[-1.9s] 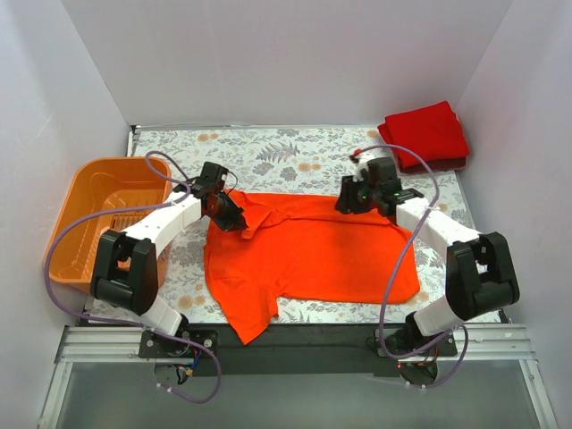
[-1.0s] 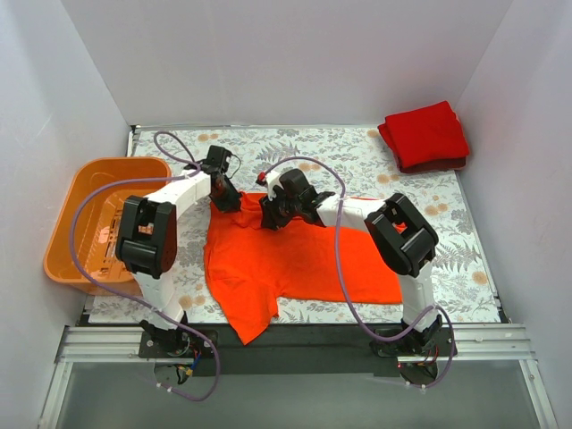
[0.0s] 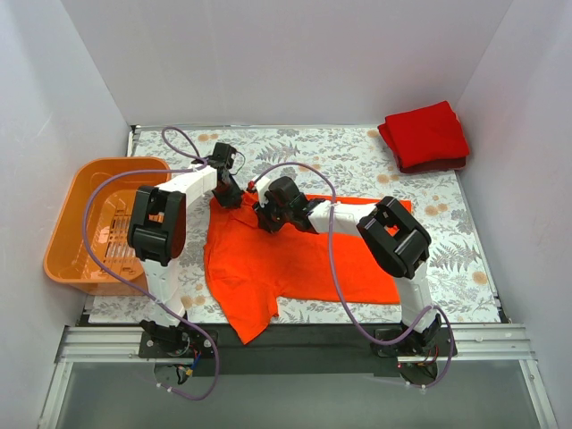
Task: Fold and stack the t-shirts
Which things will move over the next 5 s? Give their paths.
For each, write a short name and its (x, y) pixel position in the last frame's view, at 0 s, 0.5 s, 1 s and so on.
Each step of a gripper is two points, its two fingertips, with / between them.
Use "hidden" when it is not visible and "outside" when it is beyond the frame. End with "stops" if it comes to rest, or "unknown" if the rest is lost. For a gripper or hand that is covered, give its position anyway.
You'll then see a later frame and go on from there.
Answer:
robot's left gripper: (237, 208)/(239, 206) (236, 207)/(238, 206) (233, 205)/(235, 203) (234, 239)/(236, 237) (240, 245)/(242, 243) (222, 242)/(236, 229) (217, 204)/(228, 196) (217, 199)/(224, 194) (214, 196)/(216, 195) (215, 194)/(217, 192) (209, 187)/(221, 179)
robot's right gripper: (259, 225)/(262, 222) (262, 223)/(262, 223) (263, 220)/(263, 220) (271, 230)/(271, 230) (277, 238)/(277, 237) (288, 226)/(294, 215) (378, 202)/(391, 204) (389, 203)/(401, 207) (396, 199)/(406, 204) (400, 195)/(410, 201) (401, 190)/(409, 194)

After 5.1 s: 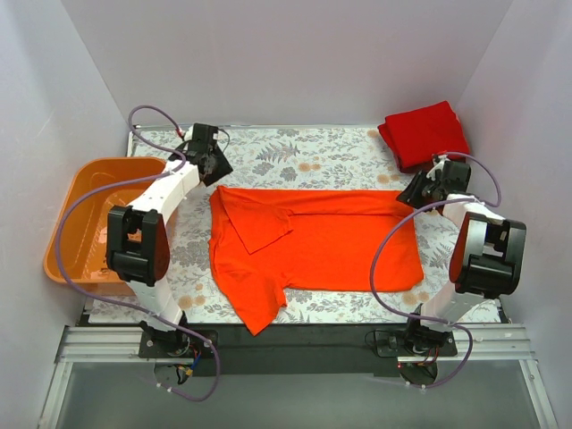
orange t-shirt: (307, 245) (307, 245) (307, 245) (307, 245) (307, 245) (307, 245) (305, 232) (304, 223) stops
robot's left gripper: (218, 179)/(228, 173) (219, 200)/(228, 194) (223, 206)/(226, 204) (216, 210)/(220, 208) (209, 203)/(228, 192) (230, 207)/(246, 200) (227, 201)/(241, 193) (223, 185)/(242, 175) (209, 235)/(227, 225) (214, 267)/(229, 258) (216, 272)/(218, 271)
robot's right gripper: (398, 198)/(405, 201) (395, 206)/(402, 209) (394, 206)/(401, 209) (397, 205)/(403, 208) (384, 199)/(392, 201) (359, 198)/(367, 199) (364, 191)/(373, 192) (365, 176)/(378, 178) (371, 226)/(383, 227) (380, 243)/(389, 244) (393, 247)/(401, 250)

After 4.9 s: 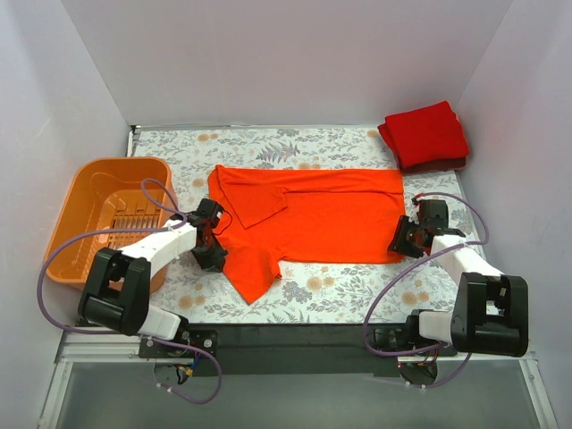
robot's left gripper: (219, 271)/(221, 270) (208, 267)/(211, 265) (209, 257)/(228, 246) (214, 246)/(233, 238) (212, 242)/(231, 233) (210, 240)/(229, 231) (209, 241)/(227, 232) (202, 259)/(219, 247) (206, 263)/(219, 254) (208, 260)/(214, 257) (209, 259)/(211, 258)
robot's right gripper: (389, 248)/(398, 251) (395, 246)/(405, 250) (403, 240)/(421, 249) (392, 247)/(408, 257) (388, 235)/(402, 244) (404, 236)/(416, 242) (402, 248)/(410, 253) (411, 251)/(420, 258) (413, 247)/(422, 254) (412, 248)/(422, 254) (415, 258)/(429, 267)

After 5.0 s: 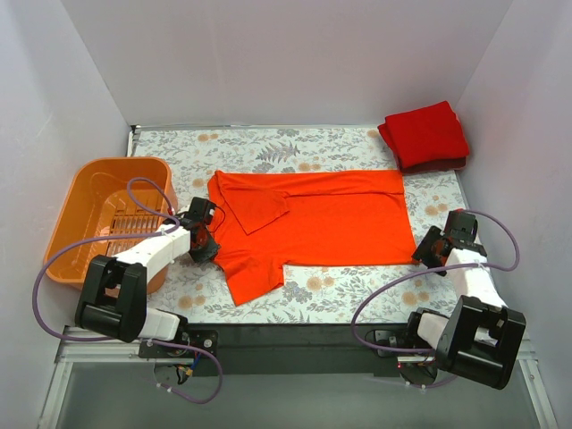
orange t-shirt: (305, 223) (305, 223) (305, 223) (305, 220) (305, 215) (304, 212) (304, 210) stops
robot's left gripper: (209, 259)/(211, 258) (209, 259)/(211, 258) (209, 259)/(211, 258) (209, 261)/(211, 260) (209, 225)/(211, 223) (208, 221)/(210, 220) (209, 218)/(211, 217) (208, 213)/(210, 212) stops
robot's right gripper: (415, 258)/(429, 267) (411, 255)/(422, 263) (414, 258)/(418, 261) (419, 263)/(419, 263) (423, 238)/(423, 238) (419, 225)/(419, 225) (417, 220)/(417, 220) (415, 217)/(415, 217) (413, 216)/(413, 216) (412, 214)/(412, 214) (410, 212)/(413, 214)

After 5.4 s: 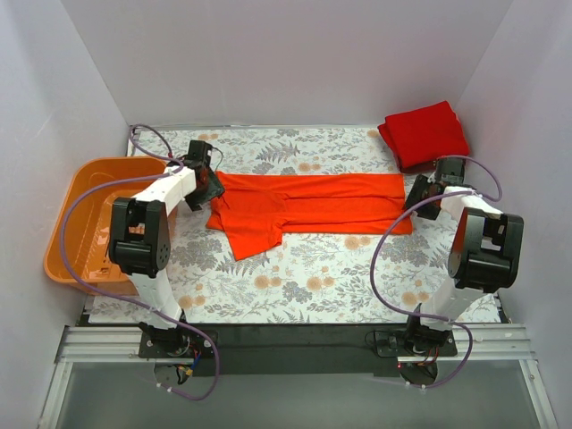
robot's left gripper: (201, 208)/(217, 198) (229, 215)/(248, 208) (243, 244)/(257, 241) (248, 250)/(252, 249) (255, 216)/(257, 216) (253, 180)/(255, 179) (247, 178)/(258, 176) (230, 187)/(248, 181) (212, 225)/(225, 219) (203, 231)/(224, 221) (205, 227)/(226, 216)
robot's right gripper: (404, 207)/(417, 214) (387, 197)/(410, 202) (362, 227)/(386, 228) (360, 231)/(383, 232) (359, 230)/(382, 230) (354, 232)/(374, 231) (343, 225)/(355, 224) (342, 221)/(353, 220) (378, 226)/(388, 228) (374, 226)/(385, 227) (355, 222)/(361, 222)

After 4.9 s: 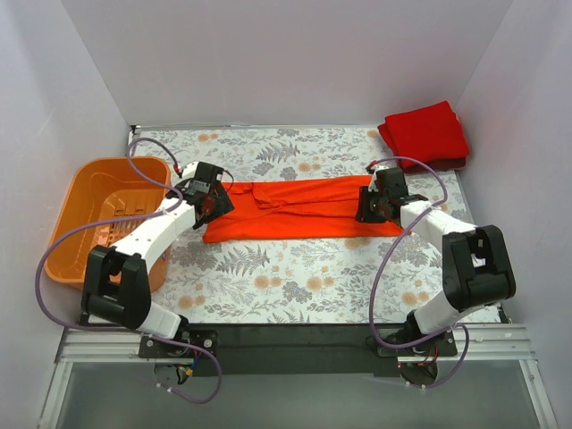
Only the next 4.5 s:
orange t-shirt: (308, 208) (308, 208) (308, 208) (308, 208) (306, 217) (303, 226) stops
robot's left gripper: (204, 221)/(225, 210) (208, 233)/(229, 223) (208, 234)/(230, 225) (213, 228)/(233, 218) (211, 234)/(231, 223) (204, 254)/(226, 242) (202, 242)/(224, 231) stops
robot's right gripper: (357, 217)/(364, 218) (355, 217)/(362, 217) (359, 199)/(366, 199) (388, 202)/(394, 204) (402, 223)/(407, 227) (393, 215)/(399, 218) (329, 205)/(334, 204) (318, 212)/(324, 211) (323, 211)/(323, 211) (326, 213)/(326, 213)

